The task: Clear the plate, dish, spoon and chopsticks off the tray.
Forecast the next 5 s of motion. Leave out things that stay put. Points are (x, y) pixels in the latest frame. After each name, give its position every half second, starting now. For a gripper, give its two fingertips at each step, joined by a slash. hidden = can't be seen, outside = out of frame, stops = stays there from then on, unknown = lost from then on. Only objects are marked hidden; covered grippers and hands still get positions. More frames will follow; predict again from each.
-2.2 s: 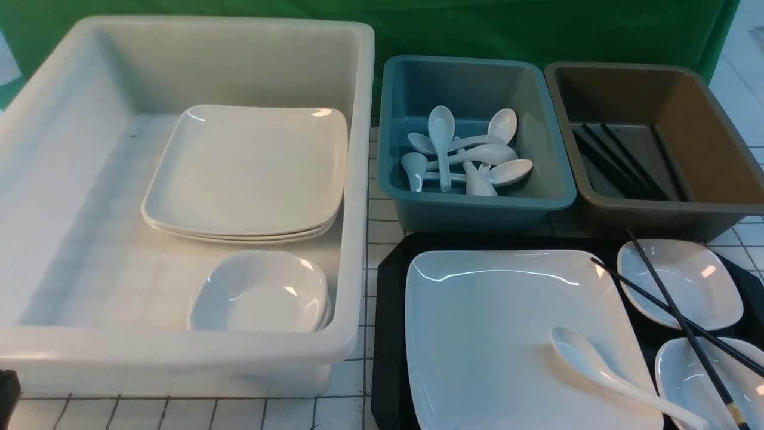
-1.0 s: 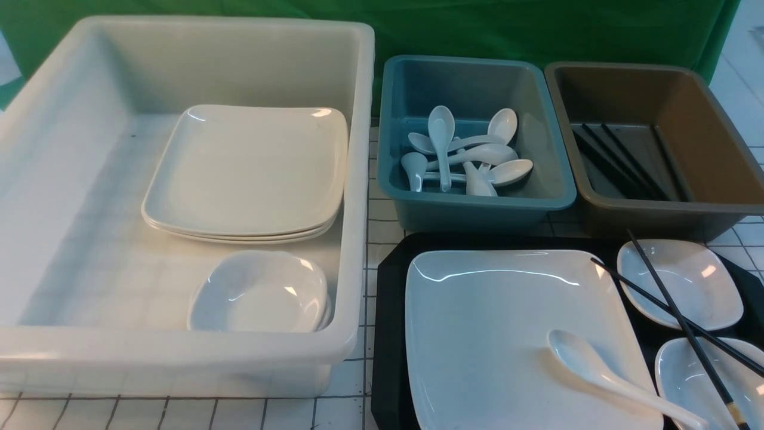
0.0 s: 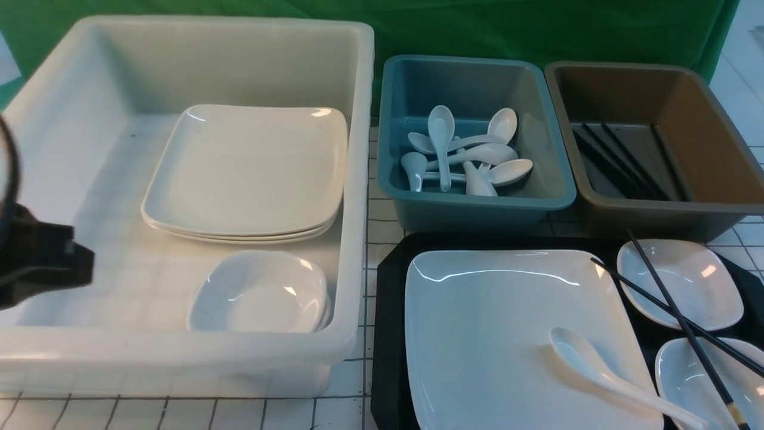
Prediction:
black chopstick: (685, 328) (685, 328) (685, 328) (685, 328) (685, 328) (684, 329) (688, 333) (696, 333) (708, 313) (720, 239) (724, 104)
black chopstick: (688, 321) (688, 321) (688, 321) (688, 321) (688, 321) (688, 321) (690, 327) (696, 330) (708, 312) (722, 238) (727, 104)
robot's left gripper: (81, 262)/(82, 262) (297, 280)/(297, 280) (497, 372)/(497, 372) (481, 355)/(481, 355) (477, 360)/(477, 360) (476, 362)/(476, 362) (471, 358)/(471, 358) (475, 341)/(475, 341) (482, 331)/(482, 331) (549, 220)/(549, 221) (593, 164)/(593, 164)
robot's right gripper: outside outside outside (748, 377)/outside (723, 363)/outside (700, 372)/(752, 349) (701, 381)/(748, 360) (732, 386)/(739, 383) (749, 387)/(756, 385) outside (737, 136)/(744, 136)

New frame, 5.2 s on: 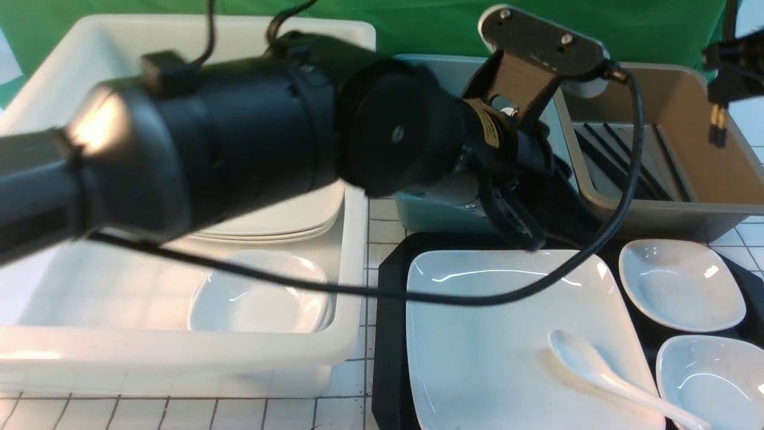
black chopstick: (726, 50) (675, 109) (635, 155) stops
black chopstick: (729, 50) (686, 112) (650, 163) (645, 170) stops
white soup spoon: (618, 377) (618, 377) (618, 377) (618, 377) (618, 377) (618, 377) (618, 377) (605, 362) (501, 50) (480, 132) (458, 159)
robot's left gripper: (557, 200)/(557, 200) (526, 249)/(526, 249) (516, 261)/(516, 261) (538, 290)/(538, 290) (602, 352)/(602, 352) (533, 305)/(533, 305) (494, 313)/(494, 314) (493, 297)/(494, 297) (447, 97)/(448, 97) (365, 96)/(366, 97) (400, 237)/(401, 237)
robot's right gripper: (712, 90)/(718, 90) (653, 147)/(659, 147) (670, 151)/(692, 153) (706, 271)/(712, 269) (725, 348)/(736, 344) (673, 360)/(704, 338) (603, 408)/(626, 379) (607, 368)/(612, 362) (504, 58)/(510, 55) (467, 94)/(497, 84) (661, 132)/(665, 131)

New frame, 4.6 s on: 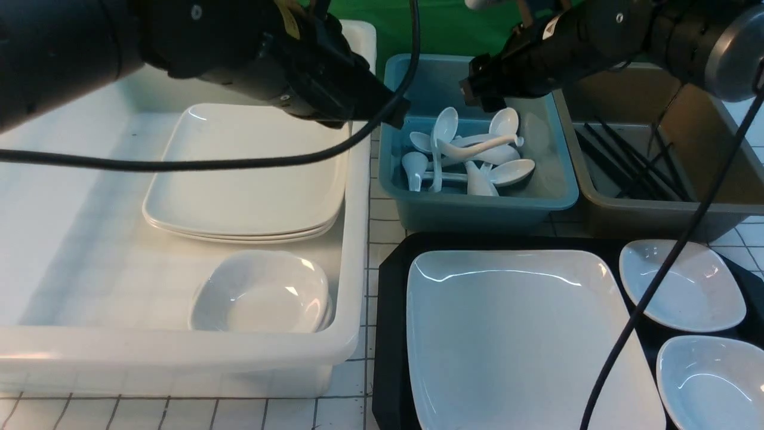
white soup spoon: (475, 148) (454, 161) (455, 159) (455, 159) (455, 159) (455, 159) (455, 159) (455, 159) (455, 159) hidden hidden
small white dish: (723, 387) (723, 387) (723, 387) (723, 387) (723, 387) (743, 380) (723, 260) (494, 248) (265, 235) (266, 263) (262, 278)
robot's left gripper: (363, 106)/(364, 106) (417, 265)/(417, 266) (520, 361)/(521, 362) (527, 355)/(528, 355) (543, 333)/(544, 334) (537, 329)/(537, 330) (479, 264)/(479, 264) (145, 96)/(146, 96) (36, 164)/(36, 164) (69, 232)/(70, 232) (93, 221)/(94, 221)
robot's right gripper: (471, 96)/(510, 82) (681, 191)/(687, 188) outside outside/(727, 420) outside (710, 419)/(718, 412) (698, 269)/(703, 267) (367, 124)/(371, 121) (238, 254)/(241, 250) (224, 293)/(245, 265) (300, 186)/(323, 155)

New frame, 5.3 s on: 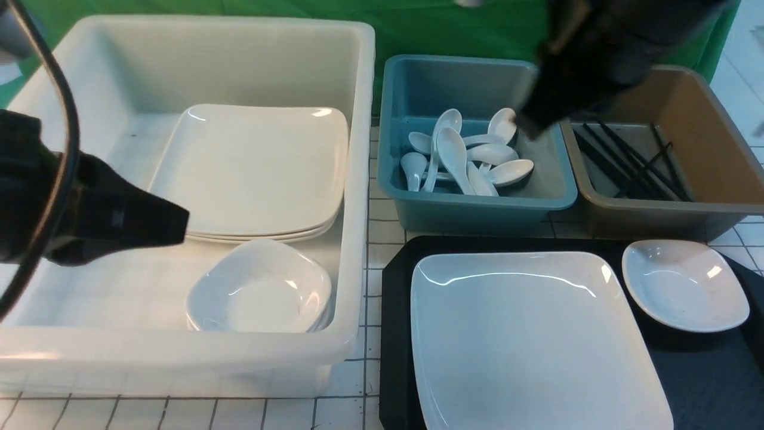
small white dish: (685, 285) (685, 285) (685, 285) (695, 290) (723, 275) (559, 84) (345, 191) (262, 261) (260, 282) stops
robot's left gripper: (181, 222)/(181, 222) (404, 293)/(404, 293) (418, 300)/(418, 300) (414, 296)/(414, 296) (461, 257)/(461, 257) (337, 135)/(337, 135) (89, 142)/(89, 142) (91, 164)/(91, 164) (103, 162)/(103, 162) (262, 189)/(262, 189) (251, 196)/(251, 197)
robot's right gripper: (560, 107)/(561, 107) (682, 344)/(717, 314) (668, 344)/(700, 313) (663, 332)/(675, 319) (694, 284)/(698, 282) (548, 99)/(552, 97) (226, 225)/(230, 221) (238, 288)/(246, 276) (265, 256)/(291, 221) (668, 181)/(668, 181) (629, 298)/(660, 303)

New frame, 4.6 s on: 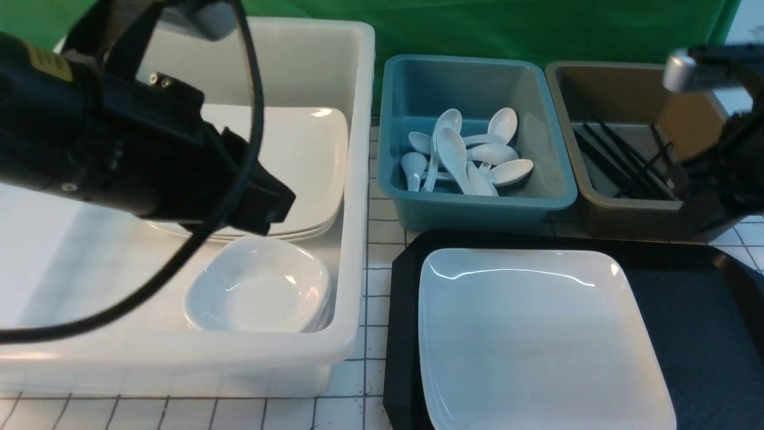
large white square plate: (541, 348) (541, 348) (541, 348) (541, 348) (514, 327) (529, 340) (553, 328) (577, 284) (528, 130) (411, 27) (272, 27)
robot's left gripper: (282, 199)/(282, 199) (248, 196)/(248, 196) (248, 192)/(249, 192) (249, 190)/(249, 190) (249, 191)/(249, 192) (248, 192)/(248, 192) (249, 191)/(249, 191) (248, 188)/(248, 188) (220, 158)/(220, 158) (59, 126)/(59, 126) (26, 110)/(26, 110)
robot's right gripper: (682, 226)/(685, 225) (633, 315)/(661, 319) (670, 420)/(714, 429) (629, 411)/(673, 427) (605, 412)/(622, 417) (644, 424)/(660, 427) (682, 376)/(687, 377) (710, 288)/(714, 288) (740, 151)/(745, 152) (545, 9)/(549, 11) (345, 30)/(348, 32)

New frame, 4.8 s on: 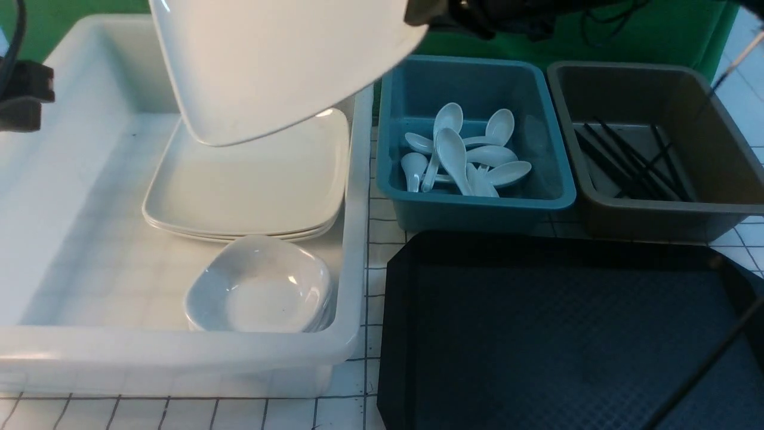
large white square plate: (283, 10) (256, 53) (229, 96) (259, 131) (245, 149) (243, 154) (241, 160) (241, 164) (245, 166) stops
robot's left gripper: (28, 111)/(28, 111) (26, 110)/(26, 110) (26, 110)/(26, 110) (23, 110)/(23, 110) (22, 107)/(23, 107) (22, 106)/(22, 106) (70, 116)/(70, 116) (110, 141)/(110, 141) (130, 165)/(130, 165) (131, 164)/(131, 164) (208, 15)/(208, 15)
robot's right gripper: (405, 11)/(408, 13) (319, 69)/(322, 71) (321, 105)/(325, 107) (320, 88)/(332, 96) (308, 111)/(335, 127) (351, 107)/(383, 117) outside outside outside outside outside

